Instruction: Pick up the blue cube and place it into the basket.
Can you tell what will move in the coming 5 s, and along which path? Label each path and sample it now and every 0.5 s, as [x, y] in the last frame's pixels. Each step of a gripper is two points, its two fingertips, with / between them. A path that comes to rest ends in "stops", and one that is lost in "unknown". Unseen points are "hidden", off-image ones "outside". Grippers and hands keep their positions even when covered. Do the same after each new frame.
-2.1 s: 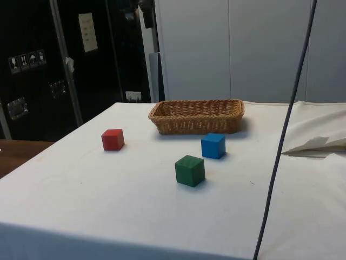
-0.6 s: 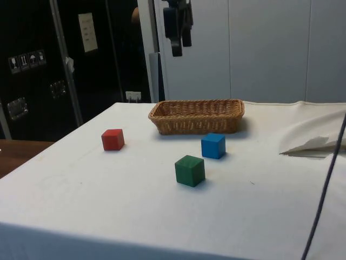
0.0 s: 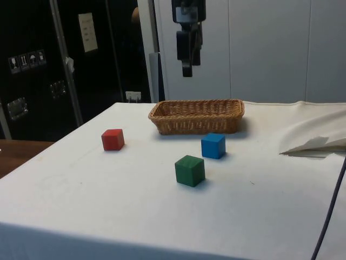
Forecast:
blue cube: [214, 146] [214, 146] [214, 146] [214, 146] [214, 146] [214, 146] [214, 146] [214, 145] [214, 145] [211, 137] [204, 125]
black gripper: [188, 76]/[196, 64] [197, 91]/[205, 79] [199, 105]/[210, 93] [201, 120]/[214, 107] [204, 134]/[219, 120] [206, 140]/[221, 127] [207, 145]/[221, 132] [209, 148]/[221, 136] [210, 150]/[220, 139] [206, 143]/[216, 133] [199, 131]/[209, 120]

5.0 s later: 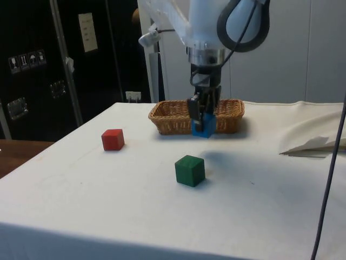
blue cube: [204, 125] [195, 111] [189, 98] [183, 88] [182, 83] [186, 81] [191, 82] [196, 88] [196, 93] [196, 97] [196, 103]
black gripper: [199, 131]/[209, 120] [191, 116]/[201, 106] [184, 103]/[194, 94] [178, 93]/[189, 83] [177, 88]/[188, 79] [181, 86]/[192, 77] [187, 87]/[197, 79] [191, 93]/[201, 84] [192, 97]/[201, 89] [192, 102]/[201, 94] [192, 108]/[201, 99]

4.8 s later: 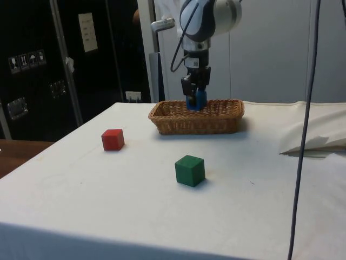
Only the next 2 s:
blue cube: [196, 100] [197, 108] [197, 112] stops
black gripper: [192, 105]/[201, 96] [192, 112]/[202, 104] [189, 112]/[204, 102] [186, 106]/[202, 96] [183, 96]/[199, 88]

